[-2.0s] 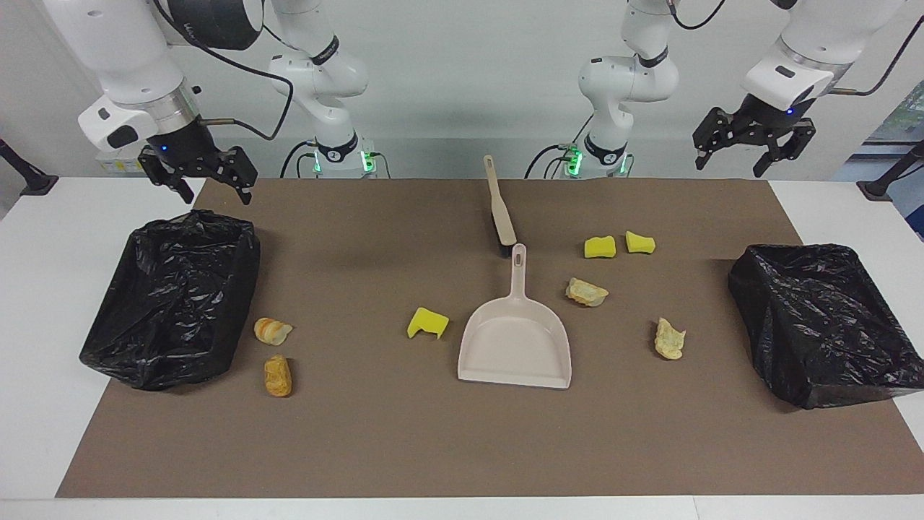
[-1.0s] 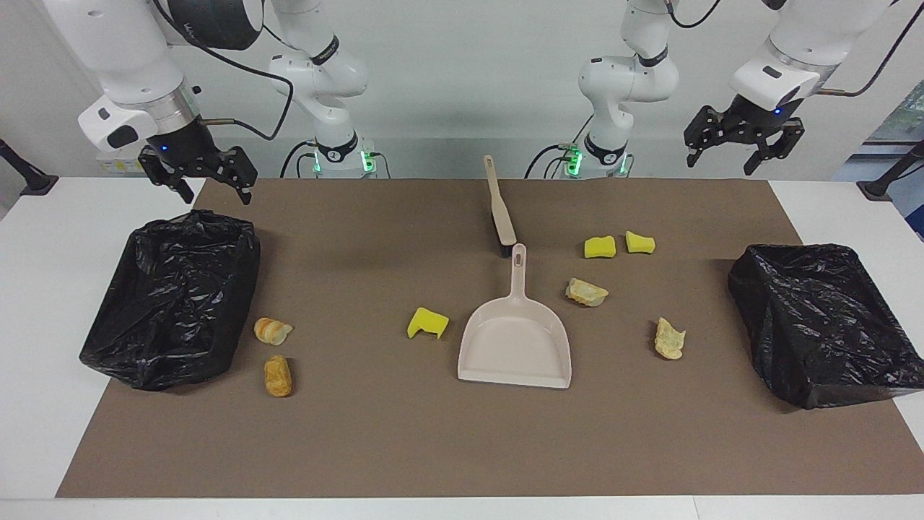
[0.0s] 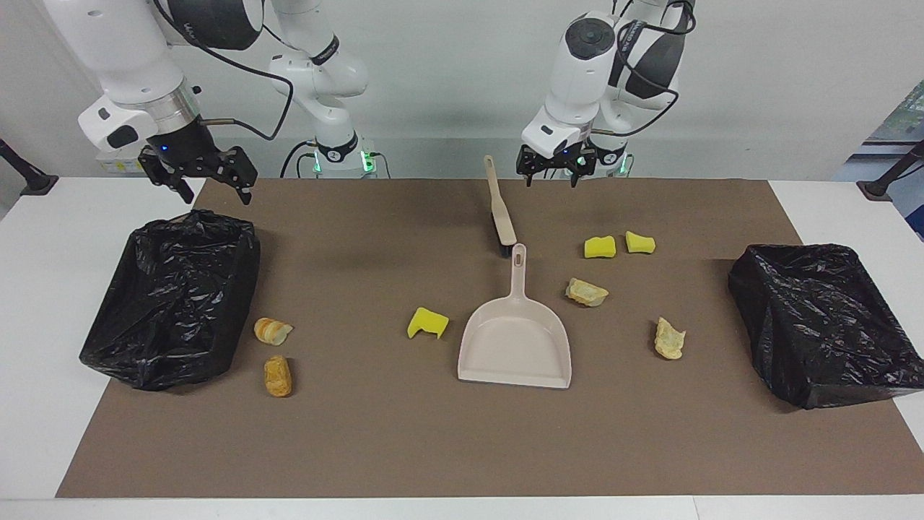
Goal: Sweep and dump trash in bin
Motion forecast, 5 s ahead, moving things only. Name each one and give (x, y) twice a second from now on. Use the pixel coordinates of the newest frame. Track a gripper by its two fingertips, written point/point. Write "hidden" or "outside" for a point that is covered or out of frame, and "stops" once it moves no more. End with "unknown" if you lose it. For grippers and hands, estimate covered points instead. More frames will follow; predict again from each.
beige hand brush: (500, 207) (500, 207) (500, 207) (500, 207) (500, 212) (518, 227) (562, 247) (598, 248) (607, 230) (604, 223) (635, 249)
yellow sponge block: (599, 247) (599, 247) (599, 247) (599, 247) (599, 247) (599, 247) (602, 246) (607, 246) (611, 247) (611, 250) (632, 274)
striped croissant piece: (586, 292) (586, 292) (586, 292) (586, 292) (586, 292) (586, 292) (601, 296) (626, 302) (634, 303) stops
robot's left gripper: (531, 184)/(572, 185) (492, 191)/(528, 191) (483, 188)/(516, 189) (477, 184)/(509, 188) (486, 188)/(499, 189) (511, 196)/(520, 197) (555, 219)/(565, 220) (593, 229)/(603, 229) (595, 189)/(605, 190) (606, 188)/(615, 192) (630, 225)/(640, 229)
robot's right gripper: (193, 200)/(246, 201) (193, 200)/(246, 201) (193, 200)/(246, 201) (193, 200)/(246, 201) (193, 200)/(246, 201) (193, 200)/(246, 201) (191, 196)/(244, 197) (272, 220)/(318, 219) (379, 261)/(422, 262) (428, 263)/(469, 265) (465, 269)/(507, 270)

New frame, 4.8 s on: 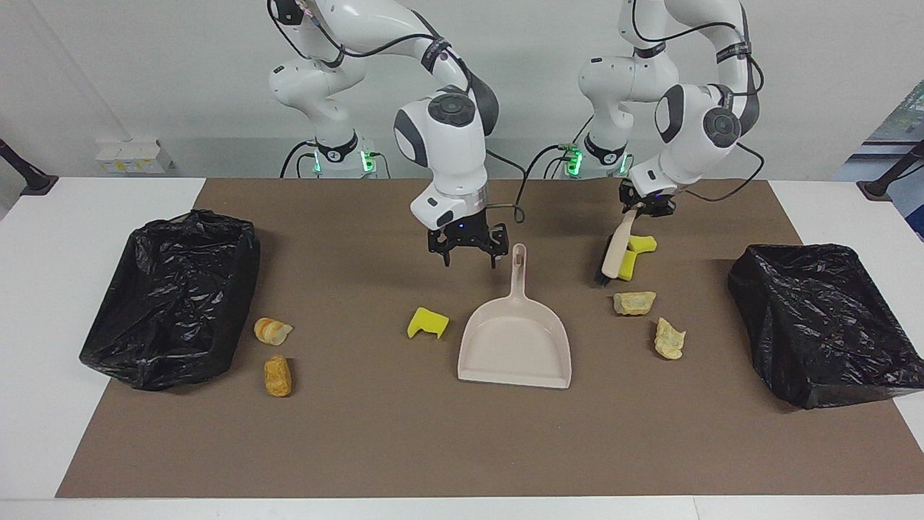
beige hand brush: (622, 238) (660, 270) (698, 306) (721, 337) (704, 333) (677, 303) (680, 263) (678, 216) (650, 211) (635, 244) (622, 273)
beige dustpan: (515, 332) (515, 332) (515, 332) (515, 332) (517, 334) (509, 335) (481, 324) (471, 304) (457, 293) (452, 290) (448, 290)
yellow sponge block: (625, 264) (644, 292) (655, 318) (654, 332) (649, 327) (626, 312) (598, 301) (596, 302) (596, 302) (596, 302) (582, 306)
yellow sponge wedge: (641, 243) (640, 244) (640, 244) (640, 244) (640, 244) (640, 244) (640, 244) (640, 244) (637, 246) (630, 267) (608, 290)
striped croissant piece: (634, 303) (636, 317) (636, 333) (634, 345) (628, 342) (616, 332) (615, 326) (615, 326) (615, 326) (615, 327) (602, 341)
pale bread chunk: (668, 339) (671, 341) (672, 343) (670, 344) (661, 337) (639, 315) (631, 300) (631, 300) (631, 300) (630, 303) (611, 316)
robot's left gripper: (625, 212)/(634, 217) (654, 236)/(665, 241) (706, 275)/(718, 280) (738, 310)/(751, 316) (722, 313)/(733, 320) (689, 275)/(699, 282) (692, 232)/(704, 236) (663, 189)/(673, 185) (620, 188)/(627, 182) (607, 227)/(614, 221) (606, 255)/(615, 253)
robot's right gripper: (450, 265)/(493, 267) (480, 284)/(520, 284) (508, 270)/(545, 266) (506, 275)/(534, 273) (509, 278)/(522, 278) (489, 277)/(503, 275) (435, 267)/(448, 261) (419, 269)/(426, 258) (404, 268)/(408, 256) (402, 269)/(406, 258) (399, 281)/(400, 268)

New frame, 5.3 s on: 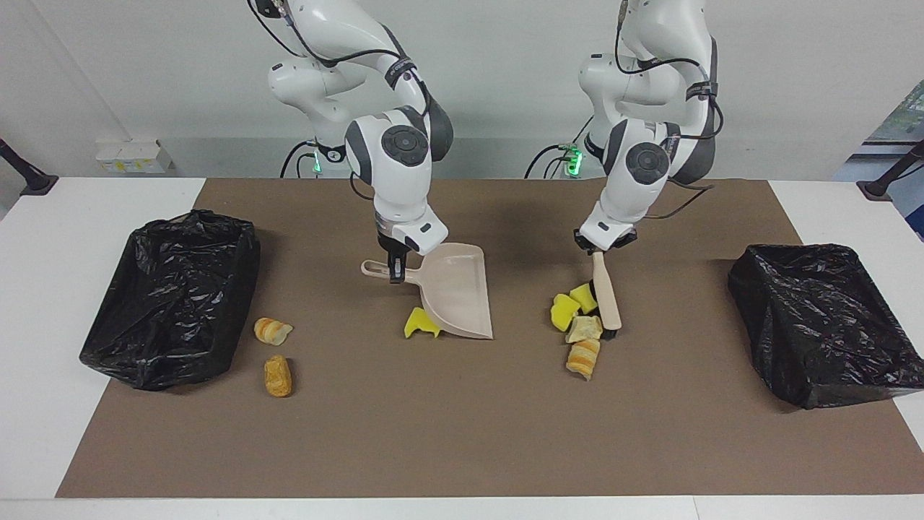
beige hand brush: (603, 283) (530, 265) (484, 252) (549, 277) (612, 320) (601, 323) (532, 289) (492, 264) (502, 252) (513, 250) (509, 259)
yellow sponge block: (563, 311) (498, 309) (466, 312) (465, 312) (466, 312) (466, 312) (451, 304) (441, 300) (443, 307) stops
yellow sponge wedge: (583, 296) (509, 279) hidden (500, 282) (500, 282) (500, 282) (490, 266) (480, 257) (485, 263) stops
striped croissant piece: (583, 358) (579, 358) (579, 358) (579, 358) (579, 358) (565, 350) (502, 309) (463, 287) (478, 299) (495, 308) (494, 305)
pale bread chunk: (585, 329) (544, 332) (543, 332) (539, 332) (542, 332) (541, 330) (489, 288) (457, 263) (459, 271) stops
robot's left gripper: (587, 253)/(598, 252) (525, 236)/(535, 237) (478, 220)/(489, 223) (536, 240)/(547, 242) (612, 285)/(624, 288) (615, 295)/(626, 299) (540, 258)/(549, 263) (492, 233)/(502, 237) (499, 216)/(511, 219) (517, 216)/(527, 214) (492, 235)/(501, 234)

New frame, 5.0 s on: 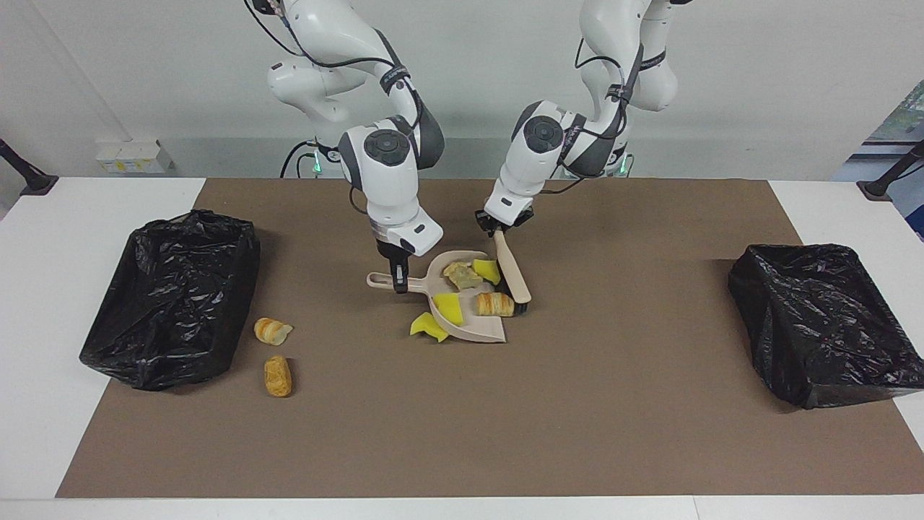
beige hand brush: (508, 260) (474, 250) (480, 228) (493, 200) (487, 181) (478, 180) stops
beige dustpan: (453, 295) (453, 295) (456, 291) (458, 286) (425, 276) (364, 271) (293, 260) (210, 248) (145, 250) (122, 256) (111, 244)
yellow sponge block: (448, 308) (448, 306) (450, 305) (452, 301) (418, 291) (356, 287) (283, 276) (200, 263) (140, 265) (152, 292) (183, 313)
yellow sponge wedge: (487, 270) (451, 260) (449, 270) (445, 273) (413, 261) (354, 255) (282, 243) (202, 231) (148, 231) (159, 255) (179, 282)
striped croissant piece: (494, 305) (478, 303) (481, 301) (482, 296) (450, 287) (391, 282) (319, 271) (237, 263) (179, 270) (189, 295) (211, 292)
pale bread chunk: (462, 274) (449, 277) (467, 272) (470, 269) (442, 257) (385, 251) (316, 239) (239, 229) (187, 236) (189, 257) (195, 261)
robot's left gripper: (489, 235)/(499, 234) (460, 221)/(470, 221) (468, 194)/(479, 194) (480, 169)/(491, 169) (472, 156)/(482, 155) (466, 158)/(475, 157) (464, 162)/(480, 160) (471, 183)/(504, 181) (543, 217)/(581, 220) (641, 189)/(687, 196) (685, 159)/(735, 166)
robot's right gripper: (402, 292)/(401, 281) (400, 291)/(399, 280) (401, 291)/(401, 280) (402, 288)/(402, 277) (370, 272)/(372, 260) (305, 271)/(308, 259) (221, 256)/(225, 243) (139, 237)/(143, 225) (54, 229)/(61, 217) (49, 230)/(57, 217) (20, 206)/(28, 192)

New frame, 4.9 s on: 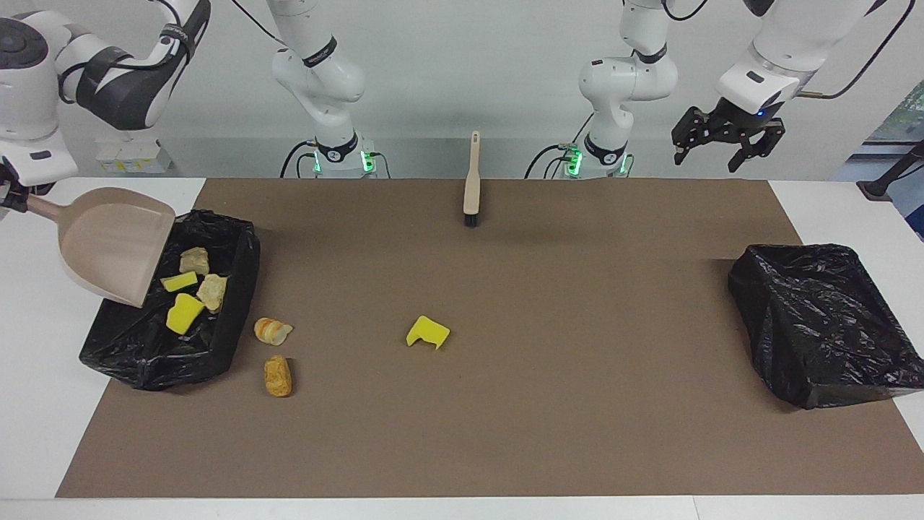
beige dustpan: (102, 241) (145, 254) (242, 278) (320, 293) (384, 294) (447, 282) (488, 290) (487, 310) (479, 318) stops
notched yellow sponge piece: (427, 332) (427, 332) (427, 332) (427, 332) (427, 332) (427, 332) (423, 333) (413, 333) (406, 332) stops
robot's left gripper: (680, 162)/(730, 168) (689, 159)/(741, 165) (691, 153)/(742, 160) (693, 153)/(744, 159) (693, 153)/(744, 159) (691, 153)/(742, 160) (692, 158)/(743, 164) (685, 169)/(736, 177) (644, 198)/(692, 208) (576, 233)/(621, 239) (489, 265)/(529, 270)
robot's right gripper: (19, 209)/(27, 195) (63, 224)/(71, 210) (169, 241)/(179, 229) (266, 246)/(278, 236) (353, 234)/(367, 229) (424, 221)/(438, 218) (482, 234)/(495, 232) (472, 260)/(485, 260) (466, 259)/(495, 259) (455, 217)/(493, 216) (458, 168)/(493, 169)

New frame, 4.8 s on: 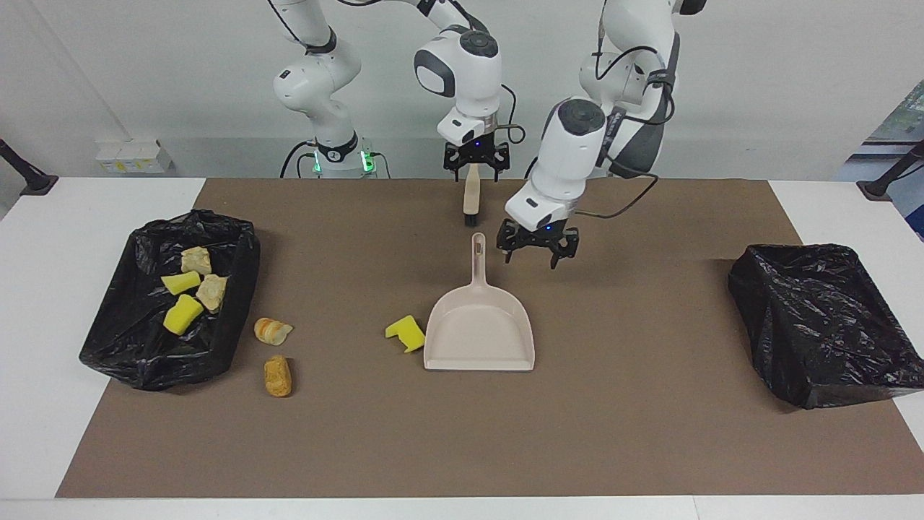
beige hand brush: (472, 181) (472, 181) (472, 181) (473, 181) (465, 182) (432, 194) (358, 240) (268, 289) (242, 310) (268, 325) (342, 317)
beige dustpan: (479, 318) (479, 318) (480, 321) (491, 323) (507, 314) (504, 301) (498, 297) stops
notched yellow sponge piece: (406, 332) (406, 332) (391, 324) (366, 310) (364, 309) (364, 309) (364, 309) (364, 309) (364, 309) (364, 309) (384, 298)
small striped bread piece: (271, 331) (271, 331) (271, 331) (271, 331) (271, 331) (271, 331) (271, 331) (271, 331) (271, 331) (285, 332) (352, 323)
golden bread roll: (277, 376) (277, 376) (277, 376) (277, 376) (277, 376) (277, 376) (277, 376) (277, 376) (277, 376) (289, 378) (334, 386)
robot's left gripper: (514, 259)/(556, 264) (465, 262)/(503, 268) (470, 269)/(493, 273) (521, 274)/(532, 280) (552, 278)/(559, 288) (548, 274)/(552, 285) (542, 272)/(547, 282) stops
robot's right gripper: (459, 182)/(495, 182) (453, 159)/(487, 161) (466, 161)/(497, 163) (475, 166)/(484, 167) (471, 167)/(480, 168) (432, 168)/(441, 169) (360, 213)/(370, 215) (258, 262)/(271, 263) (232, 281)/(244, 281) (262, 294)/(273, 295) (342, 288)/(352, 287)

